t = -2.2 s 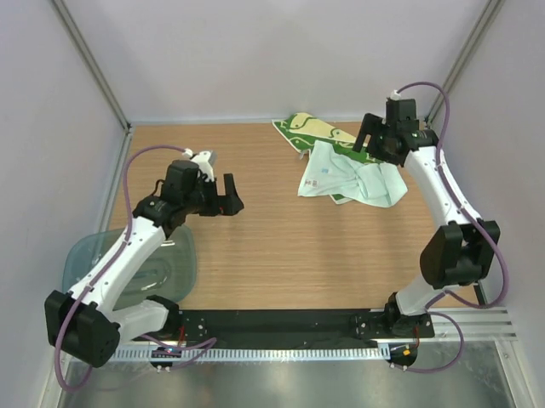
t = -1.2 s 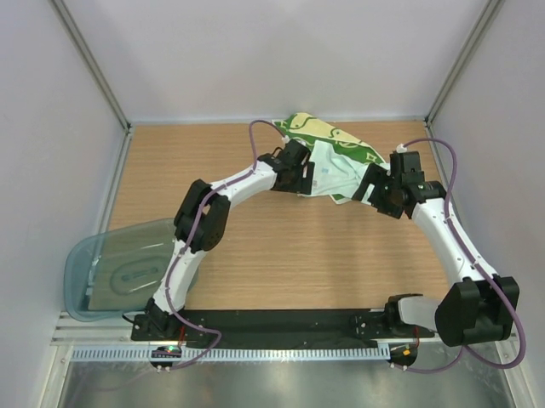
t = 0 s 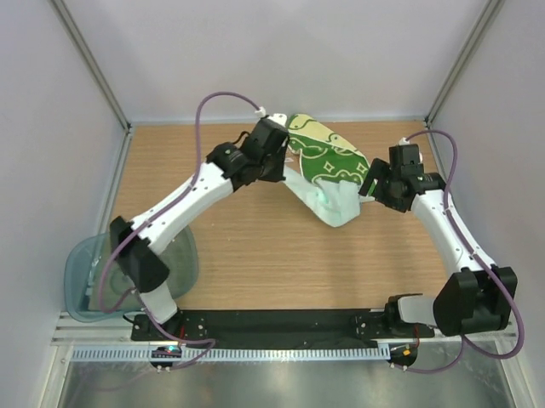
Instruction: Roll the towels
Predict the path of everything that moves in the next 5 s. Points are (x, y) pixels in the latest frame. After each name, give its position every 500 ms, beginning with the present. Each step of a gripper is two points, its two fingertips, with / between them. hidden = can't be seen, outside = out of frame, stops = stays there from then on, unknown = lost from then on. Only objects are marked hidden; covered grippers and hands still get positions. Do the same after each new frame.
pale mint towel: (327, 197) (300, 215) (300, 215) (300, 215) (300, 215) (302, 210) (300, 195) (295, 186) (294, 204) (294, 222) (293, 237)
robot's left gripper: (280, 174)/(280, 174) (251, 236)/(251, 236) (248, 241)/(248, 241) (248, 241)/(248, 241) (248, 241)/(248, 241) (246, 238)/(246, 238) (245, 190)/(245, 190) (231, 132)/(231, 132) (218, 203)/(218, 203) (207, 255)/(228, 249) (214, 254)/(232, 249)
robot's right gripper: (362, 193)/(387, 204) (319, 198)/(339, 201) (315, 190)/(333, 190) (319, 194)/(331, 193) (326, 192)/(326, 192) (338, 189)/(338, 189) (380, 163)/(380, 163) (375, 131)/(375, 131) (379, 201)/(379, 201) (366, 228)/(387, 244) (366, 219)/(388, 234)

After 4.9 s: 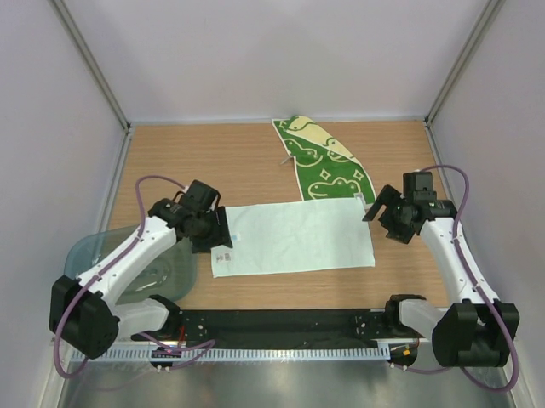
pale mint towel: (293, 237) (293, 237) (293, 237) (293, 237) (292, 237) (292, 236) (291, 236) (291, 234) (294, 232) (295, 221) (293, 217)
robot's left gripper: (213, 250)/(231, 245) (206, 283)/(226, 276) (206, 277)/(223, 269) (211, 275)/(217, 272) (215, 272)/(215, 272) (212, 266)/(212, 266) (212, 265)/(212, 265) (213, 265)/(213, 265) (219, 259)/(219, 259) (223, 230)/(223, 230) (220, 218)/(220, 218)
robot's right gripper: (365, 219)/(387, 235) (363, 220)/(386, 233) (355, 221)/(378, 232) (354, 222)/(376, 232) (359, 236)/(376, 246) (364, 256)/(376, 265) (365, 263)/(372, 269) (366, 264)/(367, 265) (376, 249)/(377, 250) (375, 214)/(376, 215) (369, 197)/(370, 198)

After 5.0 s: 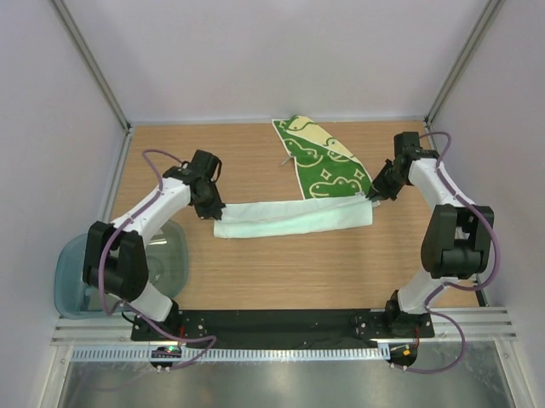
pale mint towel: (293, 217) (293, 216) (294, 215) (295, 215) (295, 215) (299, 216) (304, 217) stops
robot's left gripper: (219, 218)/(219, 218) (219, 212)/(219, 212) (215, 208)/(222, 205) (202, 201)/(222, 194) (226, 230)/(243, 224) (227, 237)/(243, 232) (224, 236)/(239, 231) (221, 229)/(235, 225) (235, 229)/(247, 226) (233, 231)/(245, 227) (228, 231)/(245, 226)
robot's right gripper: (369, 197)/(370, 198) (367, 197)/(368, 198) (366, 196)/(368, 198) (365, 181)/(380, 192) (329, 207)/(329, 207) (346, 222)/(346, 222) (366, 226)/(366, 226) (368, 223)/(375, 230) (375, 225)/(377, 227) (384, 233)/(385, 234) (378, 216)/(393, 232)

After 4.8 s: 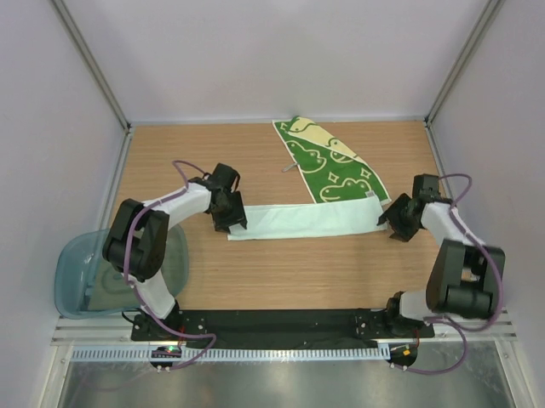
pale mint towel: (307, 219) (305, 219) (305, 219) (305, 219) (309, 221) (300, 222) (289, 221) (279, 223) (274, 226) stops
robot's left gripper: (231, 231)/(245, 227) (225, 216)/(243, 212) (219, 220)/(238, 218) (218, 223)/(237, 222) (218, 223)/(237, 222) (209, 222)/(228, 221) (205, 222)/(225, 221) stops
robot's right gripper: (379, 224)/(391, 236) (375, 227)/(385, 239) (377, 224)/(385, 234) (382, 225)/(385, 229) (389, 225)/(389, 225) (373, 192)/(374, 192) (310, 187)/(310, 187) (266, 200)/(266, 200) (249, 214)/(250, 214) (240, 234)/(248, 233) (234, 229)/(255, 226)

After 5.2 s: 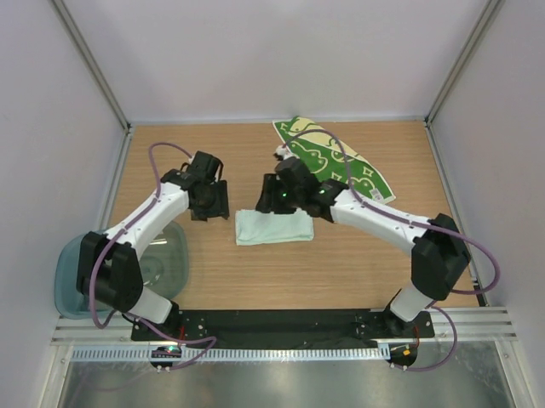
robot's left gripper: (209, 219)/(227, 217) (245, 233)/(260, 231) (244, 234)/(258, 232) (235, 218)/(252, 217) (233, 236)/(249, 235) (234, 241)/(248, 240) (233, 228)/(246, 227) (245, 227)/(245, 227) (243, 237)/(243, 237) stops
robot's right gripper: (259, 207)/(270, 207) (300, 227)/(302, 227) (313, 232)/(315, 233) (306, 209)/(309, 210) (303, 219)/(304, 219) (308, 218)/(310, 219) (304, 206)/(306, 206) (283, 217)/(283, 217) (265, 237)/(265, 237) (263, 247)/(264, 247) (288, 247)/(289, 247)

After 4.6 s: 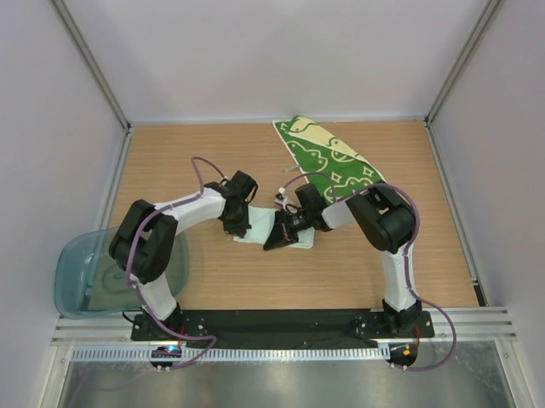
robot's left gripper: (242, 235)/(242, 235) (241, 233)/(241, 233) (232, 228)/(239, 228) (231, 216)/(241, 216) (227, 226)/(233, 226) (227, 224)/(232, 223) (225, 204)/(242, 206) (272, 234)/(290, 243) (287, 254)/(302, 264) (283, 251)/(296, 259) (290, 254)/(292, 256)
robot's right gripper: (266, 248)/(266, 248) (293, 248)/(293, 248) (303, 244)/(304, 245) (298, 215)/(299, 216) (297, 215)/(298, 215) (304, 230)/(304, 230) (311, 215)/(318, 220) (346, 202)/(361, 209) (355, 213)/(371, 220) (353, 215)/(370, 222) (343, 212)/(358, 219)

